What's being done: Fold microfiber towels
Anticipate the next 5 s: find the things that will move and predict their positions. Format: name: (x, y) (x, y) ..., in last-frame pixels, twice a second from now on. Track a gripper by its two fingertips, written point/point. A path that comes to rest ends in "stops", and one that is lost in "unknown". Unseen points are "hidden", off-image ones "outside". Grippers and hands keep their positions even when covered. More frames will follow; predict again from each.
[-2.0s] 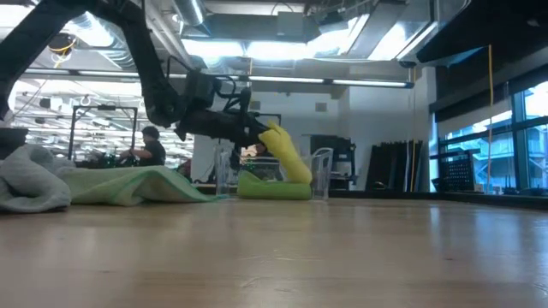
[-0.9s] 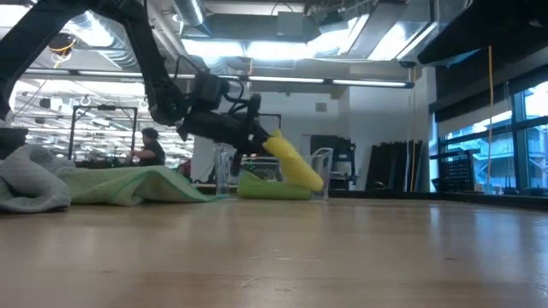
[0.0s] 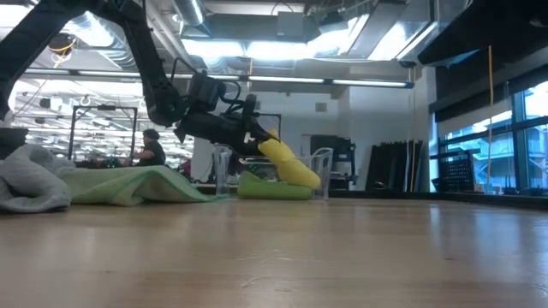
folded yellow towel: (289, 163) (286, 161) (284, 160) (282, 159) (282, 159) (280, 161) (278, 163) (275, 165) (268, 168) (261, 171) (259, 173)
robot's left gripper: (278, 150)/(281, 144) (274, 146)/(277, 135) (274, 148)/(278, 132) (272, 147)/(276, 132) (273, 146)/(277, 131) (273, 144)/(277, 131) (275, 142)/(278, 129) (275, 140)/(278, 127) (271, 93)/(269, 79) (275, 66)/(270, 52) (278, 100)/(275, 86)
robot's right gripper: (425, 52)/(425, 52) (426, 52)/(426, 52) (426, 52)/(426, 52) (389, 46)/(390, 45) (305, 99)/(305, 99) (287, 106)/(291, 106) (276, 155)/(279, 154) (274, 176)/(276, 174) (275, 181)/(276, 179) (274, 134)/(277, 133) (293, 138)/(296, 138)

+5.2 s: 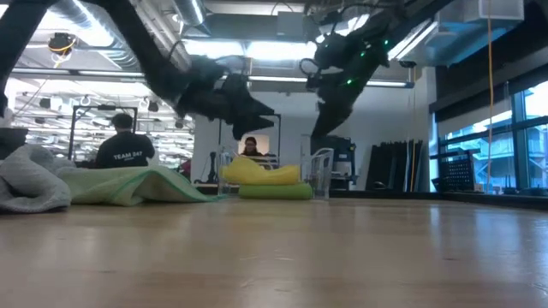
folded yellow towel: (259, 173) (259, 173) (259, 173) (259, 173) (259, 174) (259, 173) (259, 174) (258, 175) (254, 173) (248, 172) (246, 173)
robot's left gripper: (275, 124)/(275, 113) (262, 120)/(263, 118) (251, 151)/(252, 149) (254, 158)/(255, 156) (248, 171)/(249, 172) (250, 163)/(251, 163) (246, 166)/(248, 166) (241, 174)/(242, 174) (242, 161)/(242, 161) (223, 168)/(223, 168) (226, 173)/(227, 173)
robot's right gripper: (313, 136)/(316, 138) (323, 123)/(326, 125) (314, 100)/(312, 103) (314, 101)/(312, 104) (313, 98)/(312, 100) (315, 103)/(314, 106) stops

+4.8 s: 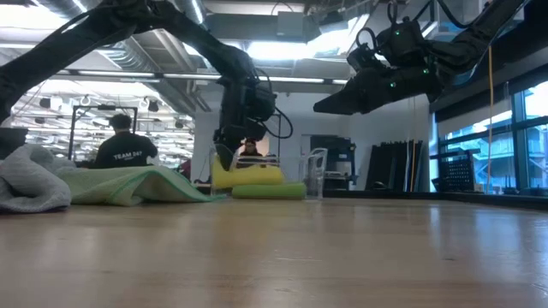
robot's left gripper: (224, 173)/(225, 173) (228, 169)/(229, 170) (226, 159)/(227, 159) (224, 158)/(227, 159) (237, 129)/(241, 131) (264, 116)/(270, 115) (261, 90)/(269, 87) (242, 109)/(251, 107) (234, 119)/(242, 116) (233, 125)/(240, 122) (232, 129)/(239, 125)
robot's right gripper: (315, 105)/(314, 107) (307, 94)/(308, 101) (306, 109)/(308, 116) (307, 110)/(308, 117) (310, 113)/(312, 122) (309, 110)/(310, 118) (299, 98)/(303, 107) (279, 123)/(284, 128) (278, 166)/(273, 161) (277, 171)/(270, 161) (269, 140)/(266, 137)

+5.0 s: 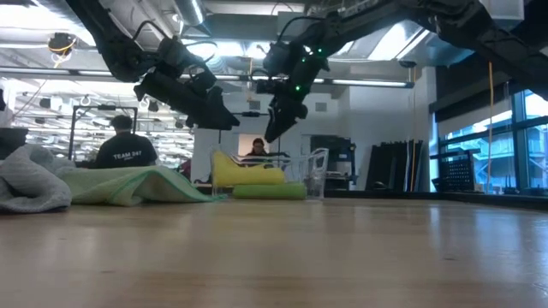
robot's left gripper: (232, 129)/(239, 125) (232, 129)/(239, 125) (233, 129)/(240, 124) (237, 129)/(243, 124) (233, 137)/(239, 133) (233, 145)/(237, 141) (213, 116)/(215, 111) (208, 124)/(209, 126) (185, 161)/(188, 172) (188, 163)/(192, 171) (182, 176)/(186, 187)
robot's right gripper: (269, 140)/(266, 137) (276, 159)/(271, 155) (278, 161)/(278, 161) (292, 173)/(291, 172) (286, 119)/(288, 123) (302, 112)/(302, 122) (354, 135)/(354, 137) (371, 154)/(373, 157) (375, 144)/(372, 144) stops

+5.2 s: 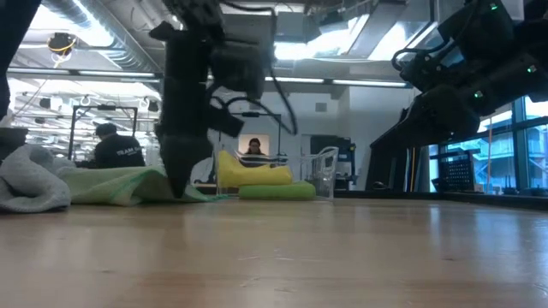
pale green towel with green trim: (133, 186) (133, 186) (151, 178) (195, 157) (240, 137) (231, 139) (223, 141) (223, 141) (219, 137) (240, 115) (310, 101)
robot's left gripper: (175, 185)/(178, 197) (166, 193)/(164, 206) (170, 191)/(170, 191) (245, 67)/(245, 67) (238, 2)/(238, 2) (242, 13)/(242, 13) (242, 14)/(242, 14) (242, 11)/(242, 11) (237, 1)/(237, 1) outside outside
robot's right gripper: (374, 144)/(372, 144) (375, 145)/(373, 145) (375, 145)/(373, 145) (375, 145)/(373, 145) (372, 100)/(360, 113) (374, 118)/(359, 129) (340, 186)/(331, 172) (330, 196)/(327, 189) (330, 163)/(329, 162) (417, 14)/(417, 15) outside

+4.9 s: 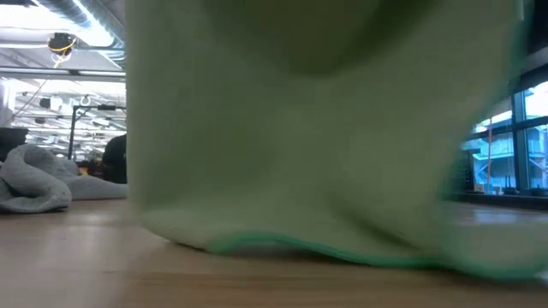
pale green towel with green trim: (313, 115) (300, 43) (315, 90) (338, 130) (345, 157) (323, 195) (300, 228) stops
robot's left gripper: outside outside outside (232, 44)/(232, 44) (195, 105)/(195, 105) (141, 117)/(137, 117) (123, 88)/(108, 86) (132, 139)/(61, 162) (193, 176)/(118, 220) (221, 191)/(163, 239) (203, 204)/(166, 233)

